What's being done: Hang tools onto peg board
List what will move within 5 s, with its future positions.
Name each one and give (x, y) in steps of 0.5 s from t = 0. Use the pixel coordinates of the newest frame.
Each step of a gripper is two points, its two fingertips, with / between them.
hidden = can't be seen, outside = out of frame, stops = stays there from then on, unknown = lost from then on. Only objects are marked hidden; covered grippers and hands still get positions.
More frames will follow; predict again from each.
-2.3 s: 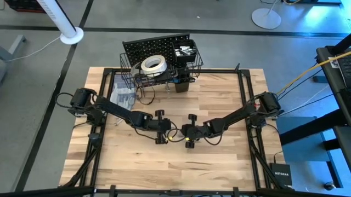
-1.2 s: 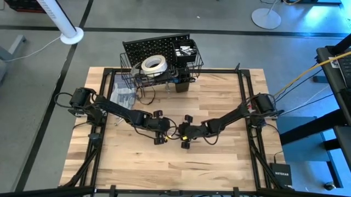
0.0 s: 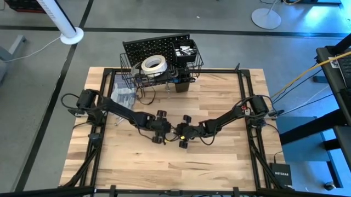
robot's left gripper: (167, 124)/(166, 130) (170, 124)/(169, 127) (173, 129)/(172, 130) (173, 129)/(172, 129) (172, 134)/(172, 134) (167, 135)/(167, 135) (169, 133)/(171, 135) (170, 129)/(172, 129) (169, 131)/(172, 131) (172, 135)/(173, 138) (171, 129)/(169, 132)

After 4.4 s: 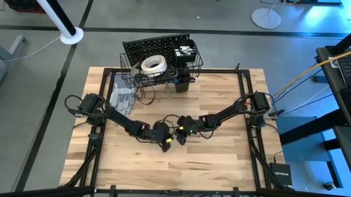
small silver wrench: (174, 127) (174, 126) (175, 125) (175, 124) (175, 124) hidden hidden (176, 137) (166, 130) (166, 133) (163, 127)
robot's left gripper: (172, 135)/(173, 138) (170, 130)/(169, 133) (174, 126)/(173, 128) (173, 127)/(171, 129) (173, 129)/(171, 130) (173, 131)/(172, 132) (171, 132)/(171, 132) (172, 139)/(172, 139) (165, 133)/(165, 133) (164, 135)/(164, 135) (163, 131)/(163, 131)
robot's right gripper: (175, 133)/(176, 130) (175, 133)/(176, 131) (175, 134)/(176, 132) (175, 134)/(177, 132) (174, 134)/(176, 132) (173, 133)/(175, 131) (178, 134)/(179, 131) (183, 138)/(183, 134) (166, 131)/(167, 127) (163, 135)/(162, 129) (163, 141)/(163, 135)

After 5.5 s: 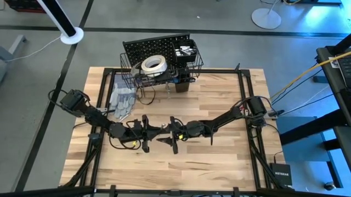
small silver wrench: (163, 127) (165, 124) (167, 120) (168, 113) (169, 104) (169, 94) (169, 93) stops
robot's left gripper: (163, 130)/(163, 130) (163, 130)/(163, 131) (160, 134)/(160, 138) (154, 137)/(154, 139) (154, 137)/(154, 140) (154, 137)/(154, 140) (154, 137)/(154, 140) (154, 135)/(155, 138) (132, 116)/(136, 120) (120, 117)/(124, 119) (122, 121)/(124, 123)
robot's right gripper: (156, 139)/(156, 133) (156, 135)/(156, 134) (167, 131)/(167, 130) (171, 112)/(171, 112) (172, 105)/(173, 104) (170, 101)/(170, 100) (169, 99)/(171, 97) (178, 113)/(180, 108) (182, 144)/(183, 138) stops

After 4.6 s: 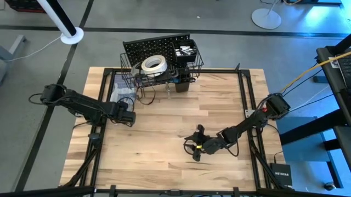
small silver wrench: hidden hidden hidden hidden (164, 114) (170, 102) (169, 98) (168, 96) stops
grey work gloves: (123, 97) (124, 100) (125, 102) stops
robot's left gripper: (119, 118)/(124, 120) (123, 122)/(124, 123) (124, 124)/(124, 124) (139, 129)/(139, 129) (162, 117)/(162, 117) (170, 106)/(170, 106) (166, 100)/(166, 100) (167, 99)/(167, 99) (166, 96)/(166, 96) (168, 100)/(168, 100) (169, 99)/(169, 99)

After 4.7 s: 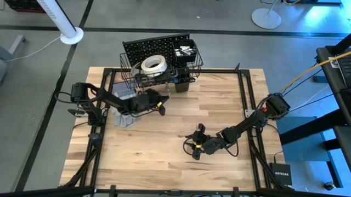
silver wrench: (132, 124) (132, 124) (132, 124) (132, 124) hidden hidden hidden hidden hidden hidden (144, 146)
robot's left gripper: (169, 98)/(169, 98) (168, 98)/(168, 98) (165, 93)/(165, 93) (167, 100)/(167, 100) (146, 115)/(147, 118) (133, 122)/(135, 124) (145, 130)/(146, 132) (156, 138)/(156, 140) (154, 137)/(154, 140) (143, 144)/(143, 146) (136, 146)/(136, 149)
robot's right gripper: (184, 142)/(185, 137) (184, 142)/(185, 137) (184, 142)/(185, 137) (184, 143)/(185, 137) (184, 143)/(185, 137) (184, 142)/(185, 137) (184, 142)/(185, 137) (183, 141)/(184, 136) (181, 141)/(183, 136) (164, 148)/(164, 143) (152, 144)/(153, 142)

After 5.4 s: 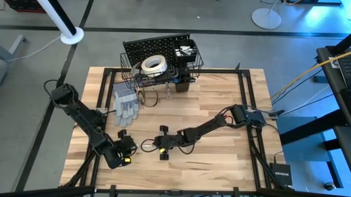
silver wrench: (144, 146) (144, 146) (145, 145) (146, 145) hidden hidden hidden hidden (163, 99) stops
robot's left gripper: (136, 146)/(137, 149) (137, 145)/(137, 148) (138, 145)/(139, 148) (138, 141)/(140, 148) (139, 143)/(139, 145) (140, 143)/(140, 143) (145, 138)/(145, 139) (159, 122)/(159, 122) (161, 104)/(161, 104) (161, 103)/(161, 103) (162, 100)/(162, 100)
robot's right gripper: (153, 144)/(153, 143) (151, 145)/(151, 145) (154, 144)/(154, 144) (154, 144)/(154, 144) (154, 144)/(154, 144) (161, 140)/(161, 140) (179, 136)/(179, 136) (190, 141)/(190, 140) (190, 140)/(190, 140) stops

